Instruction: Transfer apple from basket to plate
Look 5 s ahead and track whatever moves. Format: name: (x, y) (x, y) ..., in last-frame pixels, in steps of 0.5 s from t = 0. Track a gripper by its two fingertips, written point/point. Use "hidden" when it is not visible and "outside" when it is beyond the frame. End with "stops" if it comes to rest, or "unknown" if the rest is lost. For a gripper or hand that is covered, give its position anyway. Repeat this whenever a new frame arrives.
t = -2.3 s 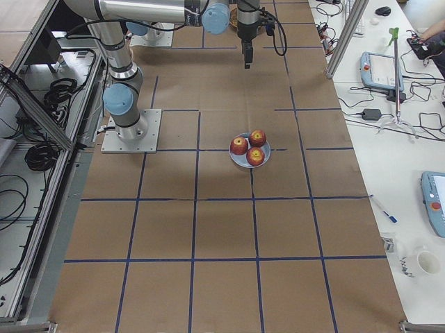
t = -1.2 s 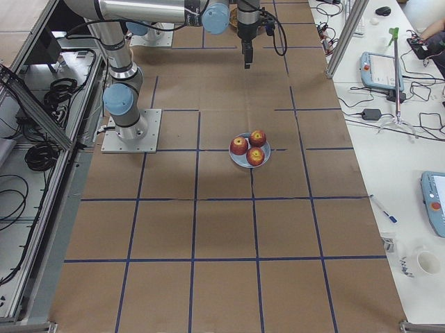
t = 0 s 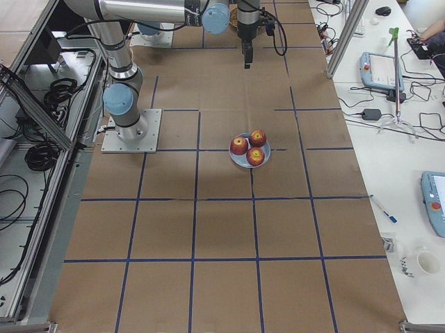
robot's left gripper: outside (243, 5)/(239, 13) (245, 13)/(242, 21) (246, 17)/(244, 24) (247, 20)/(246, 25) (251, 20)/(250, 25) (244, 43)/(244, 48) (244, 63)/(243, 70) (244, 69)/(243, 76) (246, 60)/(245, 71) (245, 24)/(242, 34)

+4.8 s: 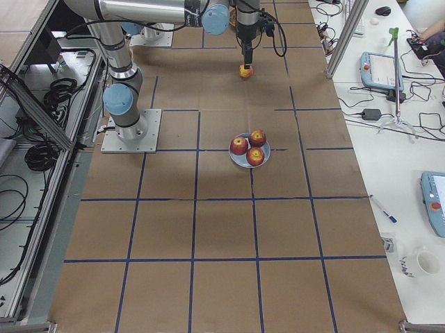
red-yellow apple: (246, 71) (246, 71) (246, 71) (246, 71) (246, 71) (246, 71) (247, 70) (248, 70) (253, 64) (256, 83) (256, 105)
robot's left gripper: (247, 44)/(246, 54) (238, 5)/(235, 15) outside/(226, 1) stops
robot's right gripper: (245, 55)/(247, 69) (248, 54)/(250, 68) (252, 49)/(254, 62) (251, 49)/(252, 61) (250, 60)/(251, 70) (246, 66)/(247, 77) (244, 69)/(245, 79) (246, 70)/(246, 77) (252, 63)/(253, 70) (257, 76)/(258, 84) (252, 108)/(254, 117)

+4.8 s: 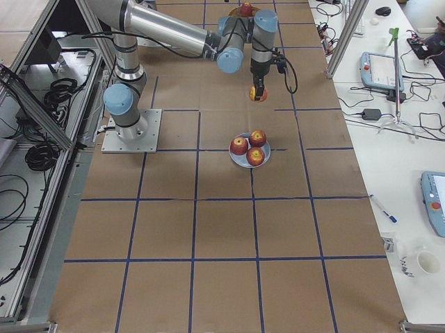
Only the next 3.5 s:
red-yellow apple: (258, 94) (254, 118) (251, 137) stops
robot's right gripper: (256, 92)/(257, 101) (250, 122)/(252, 132) (248, 135)/(250, 145) (248, 130)/(251, 146) (255, 113)/(260, 130) (252, 75)/(255, 89) (243, 54)/(244, 68) (241, 51)/(242, 65)

